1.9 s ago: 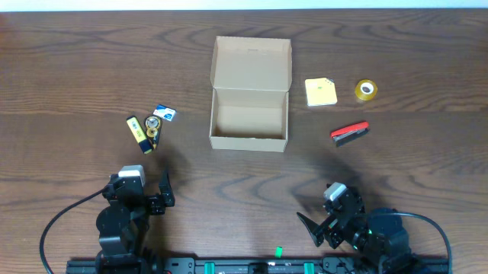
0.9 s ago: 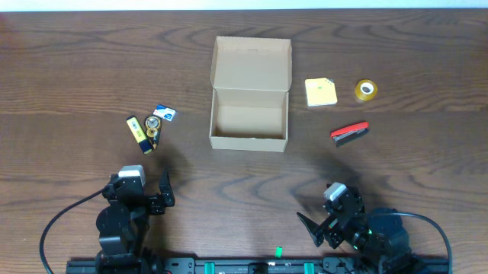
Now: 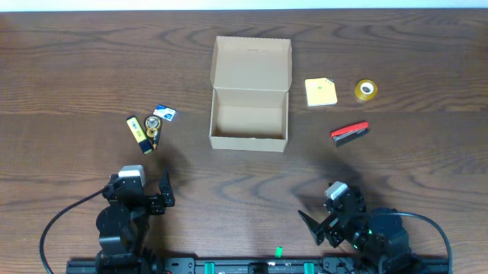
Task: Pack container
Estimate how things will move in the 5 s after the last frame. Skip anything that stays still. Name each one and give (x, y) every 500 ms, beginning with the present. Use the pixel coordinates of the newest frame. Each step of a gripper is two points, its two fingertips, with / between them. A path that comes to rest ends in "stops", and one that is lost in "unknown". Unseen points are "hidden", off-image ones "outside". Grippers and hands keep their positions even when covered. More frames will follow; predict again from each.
yellow notepad: (321, 92) (321, 92) (321, 92) (321, 92) (321, 92) (321, 92) (322, 91) (322, 91) (323, 90) (323, 88) (325, 78)
robot's right gripper: (301, 212)/(330, 187) (304, 209)/(334, 184) (303, 185)/(330, 174) (299, 178)/(326, 164) (320, 120)/(361, 114) (309, 105)/(347, 98) (306, 89)/(340, 81) (305, 98)/(336, 90) (312, 97)/(343, 91) (314, 93)/(338, 89) (321, 76)/(347, 75)

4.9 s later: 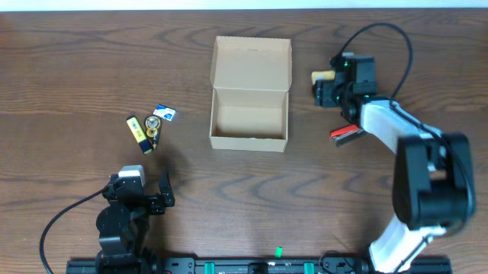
yellow notepad: (327, 83) (317, 59) (232, 104) (236, 109) (238, 114) (239, 122) (239, 126) (239, 126) (249, 130) (258, 122) (252, 119)
open cardboard box: (250, 94) (250, 94) (250, 94) (251, 95) (251, 95) (251, 96) (251, 96) (251, 97) (256, 99) (268, 93) (264, 92)
robot's right gripper: (316, 88)/(341, 86) (300, 67)/(329, 64) (221, 112)/(248, 109) (226, 115)/(253, 117) (224, 117)/(250, 119) (219, 117)/(252, 120) (236, 100)/(271, 102) (275, 126)/(298, 128) (298, 124)/(308, 125) (307, 123)/(308, 123) (303, 123)/(303, 123)

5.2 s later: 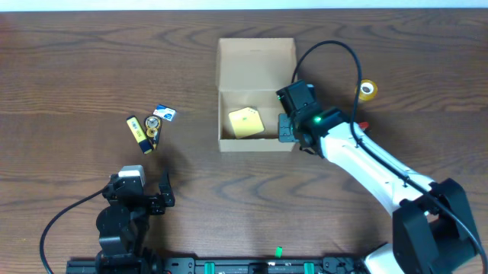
robot's right gripper: (294, 126)/(294, 126) (284, 129)/(293, 129) (275, 98)/(311, 99) (354, 62)/(397, 69) (352, 89)/(392, 98) (354, 111)/(384, 137) (349, 105)/(370, 137) (345, 112)/(363, 147) (344, 127)/(356, 159) (348, 117)/(361, 146) (343, 120)/(355, 144)

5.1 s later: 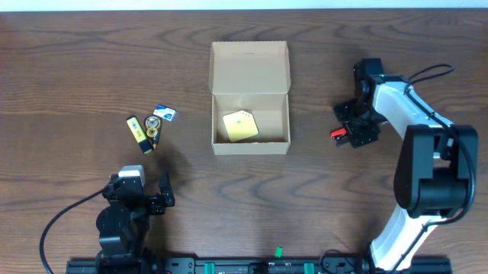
red and black stapler: (350, 133) (350, 133) (349, 119) (332, 72) (281, 76) (259, 105) (262, 113) (272, 122) stops
robot's right gripper: (343, 121)/(354, 144) (347, 125)/(355, 141) (348, 128)/(349, 131) (330, 50)/(335, 54) (276, 75)/(283, 76) (256, 102)/(263, 102) (259, 111)/(265, 111) (270, 119)/(276, 119) (271, 119)/(277, 119) (272, 119)/(278, 119) (270, 118)/(286, 118)

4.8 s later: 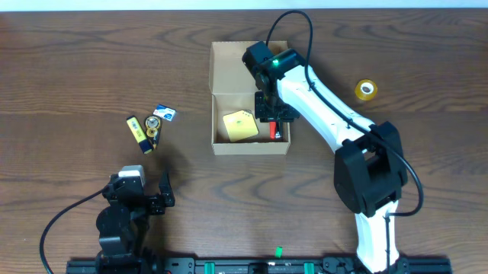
yellow tape roll: (366, 90) (366, 90) (366, 90) (366, 90) (366, 90) (366, 90) (366, 90) (364, 91) (363, 90) (354, 77) (317, 34)
robot's right gripper: (271, 119)/(283, 119) (272, 117)/(287, 117) (264, 72)/(283, 74) (323, 60)/(362, 67) (347, 75)/(383, 86) (357, 72)/(391, 81) (350, 79)/(382, 86) (347, 84)/(376, 92) (352, 85)/(372, 92) (361, 66)/(370, 69) (289, 35)/(299, 35)

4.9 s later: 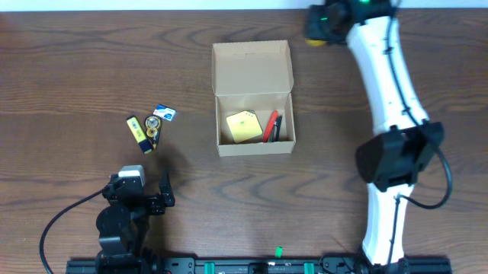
yellow tape roll: (317, 34) hidden hidden hidden hidden hidden hidden hidden hidden hidden (240, 116)
robot's right gripper: (311, 29)/(321, 30) (243, 75)/(245, 75) (233, 69)/(263, 65) (236, 62)/(267, 62) (237, 59)/(272, 62) (247, 52)/(281, 55) (248, 58)/(272, 60) (250, 59)/(266, 60) (248, 45)/(265, 47) (236, 87)/(254, 85) (231, 121)/(248, 116)

